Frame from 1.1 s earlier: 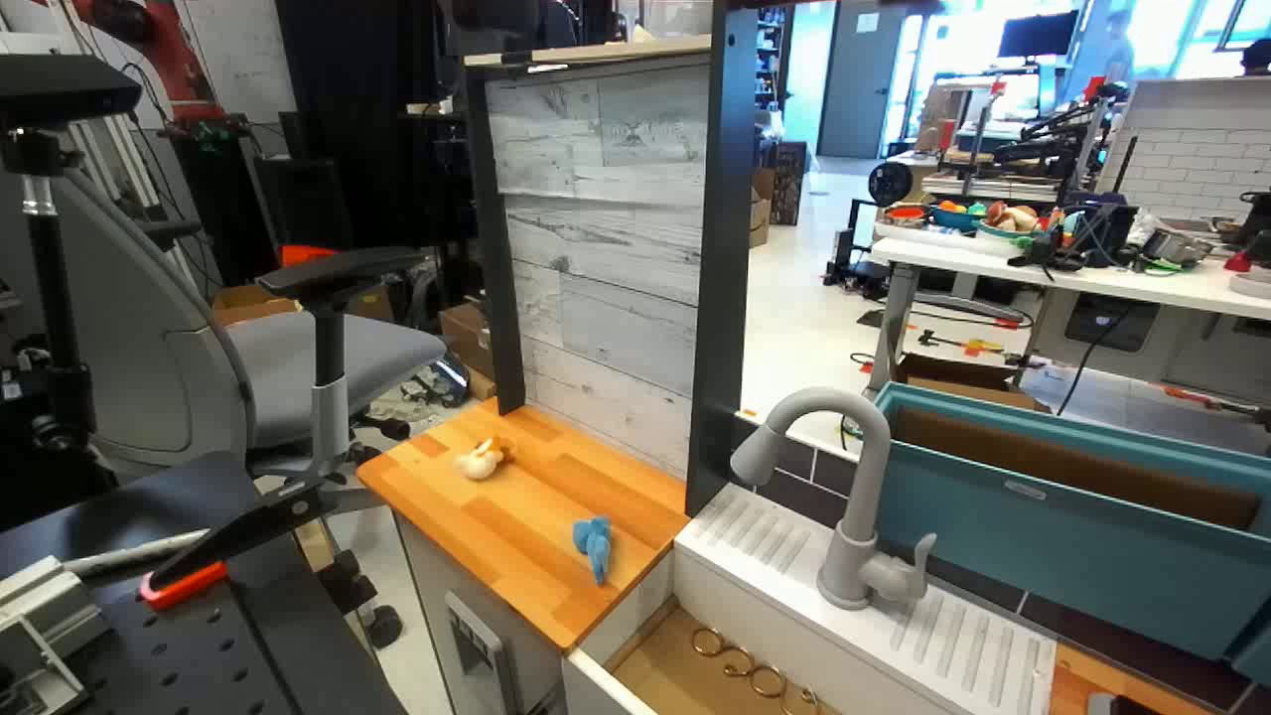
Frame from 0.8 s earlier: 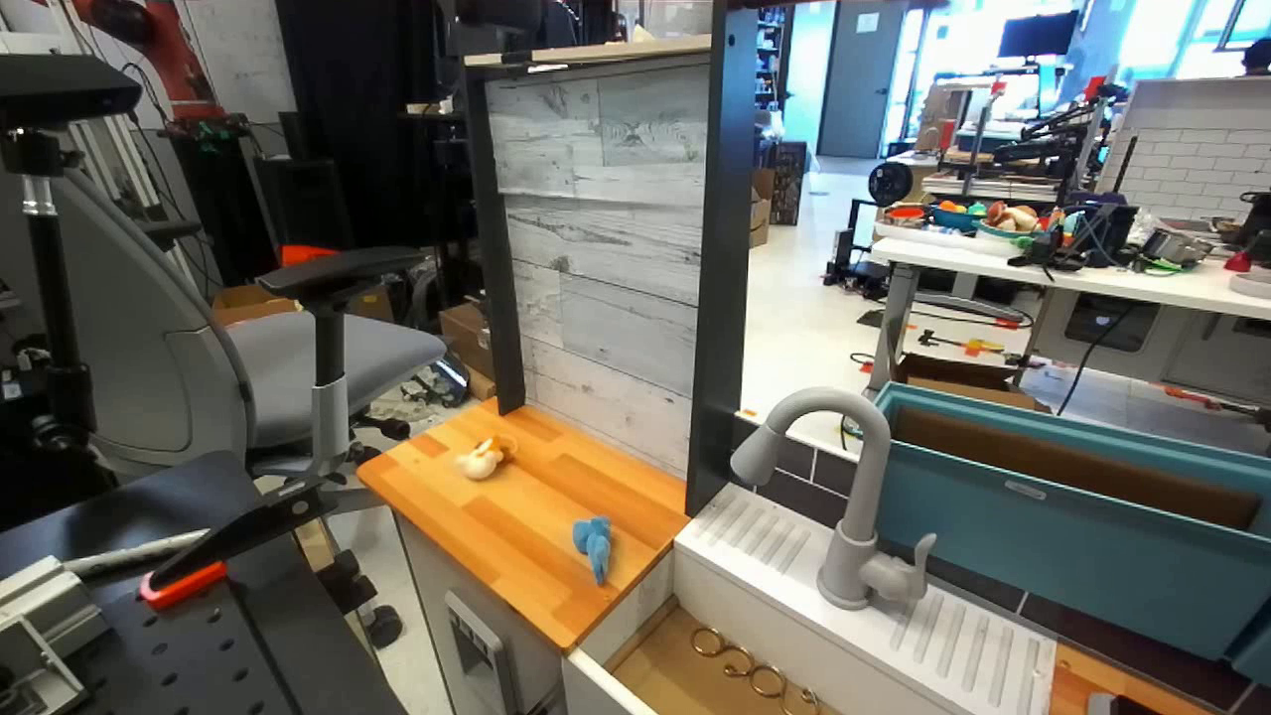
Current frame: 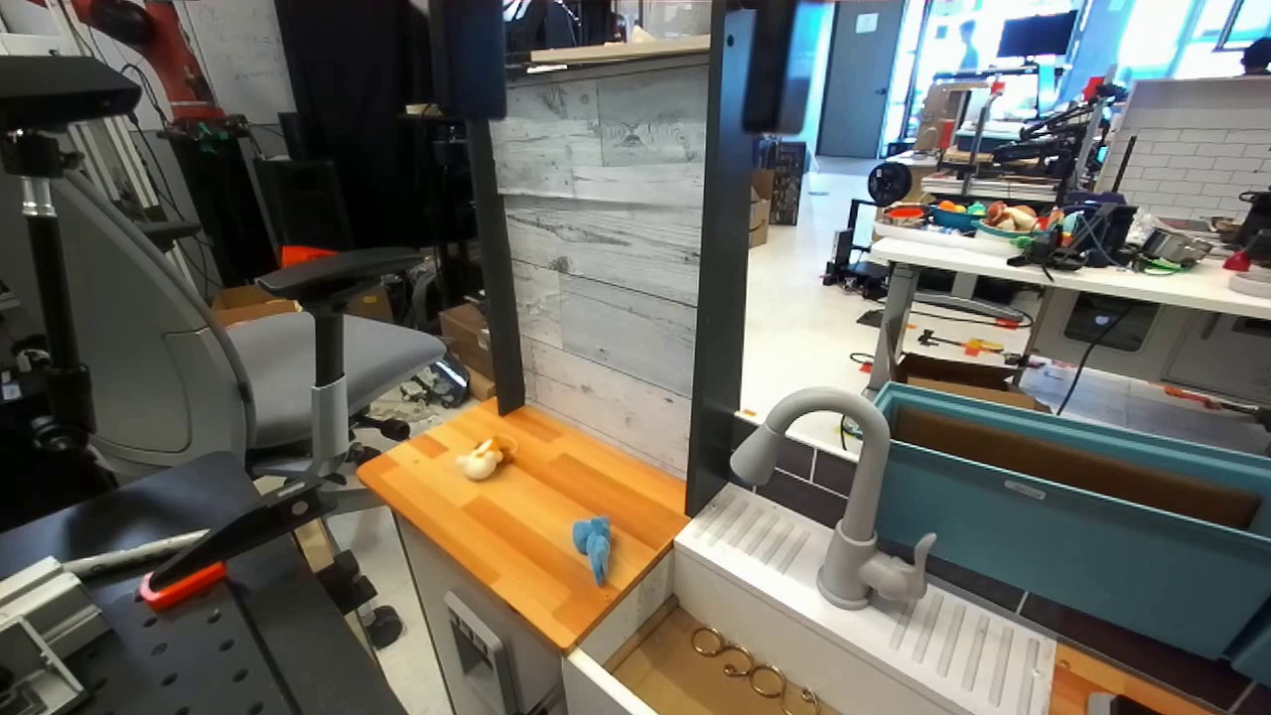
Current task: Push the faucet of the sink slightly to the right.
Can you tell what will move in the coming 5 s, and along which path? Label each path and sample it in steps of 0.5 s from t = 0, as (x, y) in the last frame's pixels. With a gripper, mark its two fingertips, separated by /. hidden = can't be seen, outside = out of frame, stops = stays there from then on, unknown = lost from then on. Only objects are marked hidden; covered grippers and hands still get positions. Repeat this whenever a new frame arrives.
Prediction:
gray toy faucet: (842, 489) (842, 489) (842, 489) (842, 489) (842, 489) (842, 489) (842, 490) (842, 491) (844, 494) (851, 505) (861, 513)
gripper: (771, 133)/(488, 121) (664, 310)/(541, 272) (691, 398)/(609, 352) (724, 445)/(659, 393) (755, 470)/(698, 420) (780, 486)/(729, 440) (797, 504)/(747, 462) (809, 516)/(757, 475) (811, 516)/(756, 476) (849, 558)/(786, 503) (908, 591)/(832, 516)

